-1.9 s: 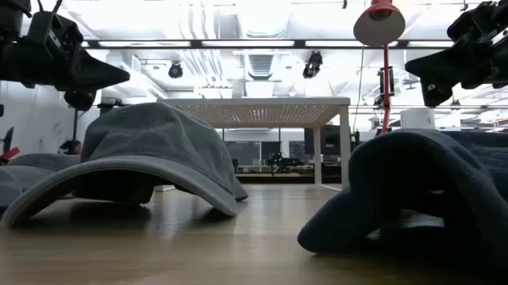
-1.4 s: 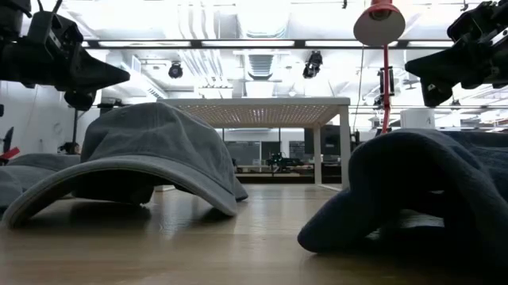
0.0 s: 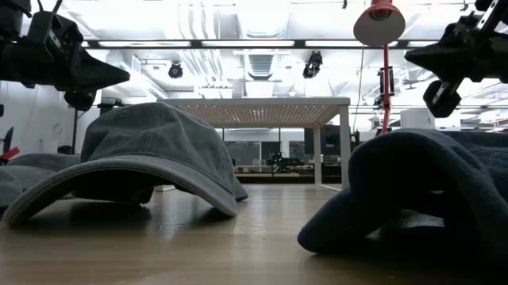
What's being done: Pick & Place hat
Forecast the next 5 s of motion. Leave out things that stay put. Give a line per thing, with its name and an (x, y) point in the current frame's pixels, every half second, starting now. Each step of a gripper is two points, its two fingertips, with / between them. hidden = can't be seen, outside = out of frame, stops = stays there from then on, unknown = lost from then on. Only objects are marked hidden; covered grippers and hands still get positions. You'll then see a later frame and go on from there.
dark navy cap: (452, 190) (452, 190) (452, 190) (452, 190) (452, 190) (452, 189) (452, 186) (449, 152) (427, 65) (377, 64) (327, 62)
robot's right gripper: (406, 56)/(406, 56) (419, 50)/(419, 50) (478, 83)/(478, 83) outside (473, 126)/(482, 136) (455, 155)/(469, 161) (460, 196)/(477, 197) (485, 178)/(486, 179) (449, 83)/(450, 85) (354, 50)/(356, 51) (316, 66)/(320, 66)

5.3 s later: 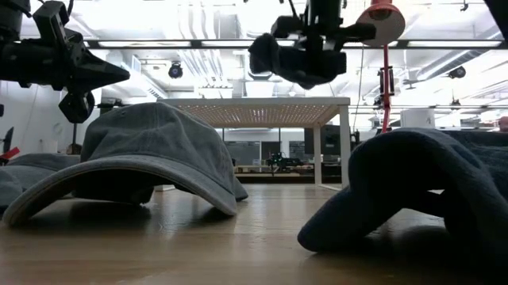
dark navy cap: (298, 62) (299, 73) (300, 80) (301, 84) stops
robot's right gripper: (318, 80)/(322, 80) (320, 89)/(324, 89) (320, 95)/(325, 95) (317, 96)/(328, 95) (311, 88)/(327, 88) (317, 33)/(329, 40) outside outside outside outside outside

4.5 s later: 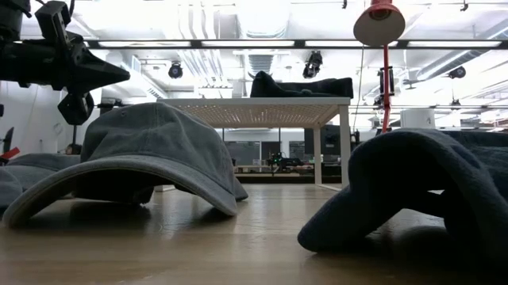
dark navy cap: hidden hidden hidden hidden hidden (299, 14) (301, 10) (304, 4) (301, 8) (306, 42) (312, 54)
robot's right gripper: outside outside outside outside (445, 8)/(446, 8) (328, 24)/(328, 24) (301, 37)/(301, 37) (306, 18)/(307, 18) (309, 23)/(309, 23) (320, 58)/(321, 58) (326, 67)/(326, 68)

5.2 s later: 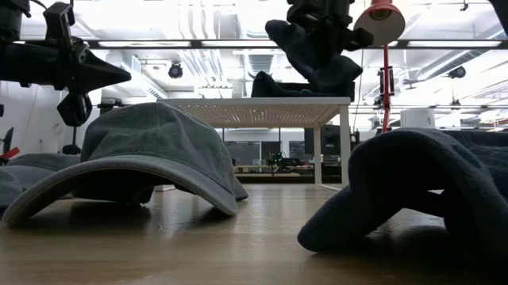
dark navy cap: (314, 59) (313, 69) stops
robot's right gripper: (326, 70)/(326, 70) (319, 71)/(325, 73) (316, 69)/(324, 72) (307, 40)/(313, 44) outside outside outside outside outside outside outside

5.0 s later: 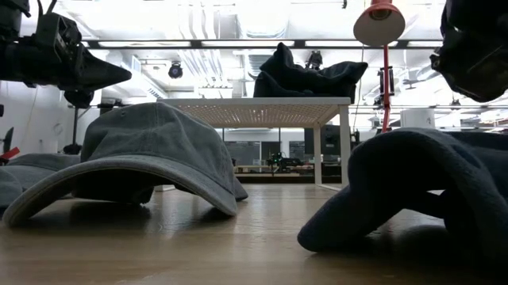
dark navy cap: (429, 194) (405, 96) hidden hidden (281, 2) (298, 33) (308, 55) stops
robot's left gripper: (128, 72)/(128, 72) (128, 72)/(128, 72) (128, 72)/(128, 72) (128, 72)/(128, 72) (128, 72)/(128, 72) (128, 72)/(128, 72) (128, 72)/(128, 72) (128, 72)/(128, 72) (128, 72)/(128, 72) (128, 70)/(128, 70) (125, 46)/(125, 46)
robot's right gripper: outside outside outside outside outside (323, 32)/(323, 32) (333, 55)/(333, 55) (329, 58)/(331, 60) (323, 48)/(330, 55) (317, 14)/(322, 23) outside

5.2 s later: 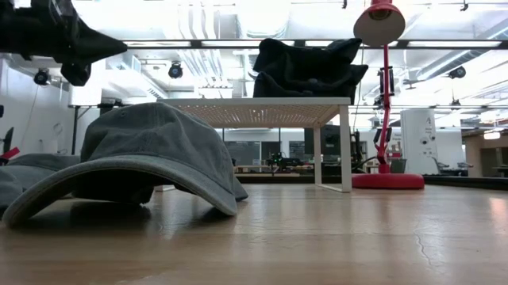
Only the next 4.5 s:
robot's left gripper: (126, 48)/(126, 48) (119, 69)/(119, 69) (83, 95)/(83, 95) (43, 107)/(43, 107) (42, 107)/(42, 107) (64, 108)/(64, 108) (68, 112)/(69, 112) (70, 120)/(90, 115) (68, 134)/(90, 133) (56, 173)/(82, 171)
robot's right gripper: outside outside (368, 3)/(369, 8) (378, 20)/(378, 24) (381, 33)/(380, 37) (389, 32)/(388, 37) stops

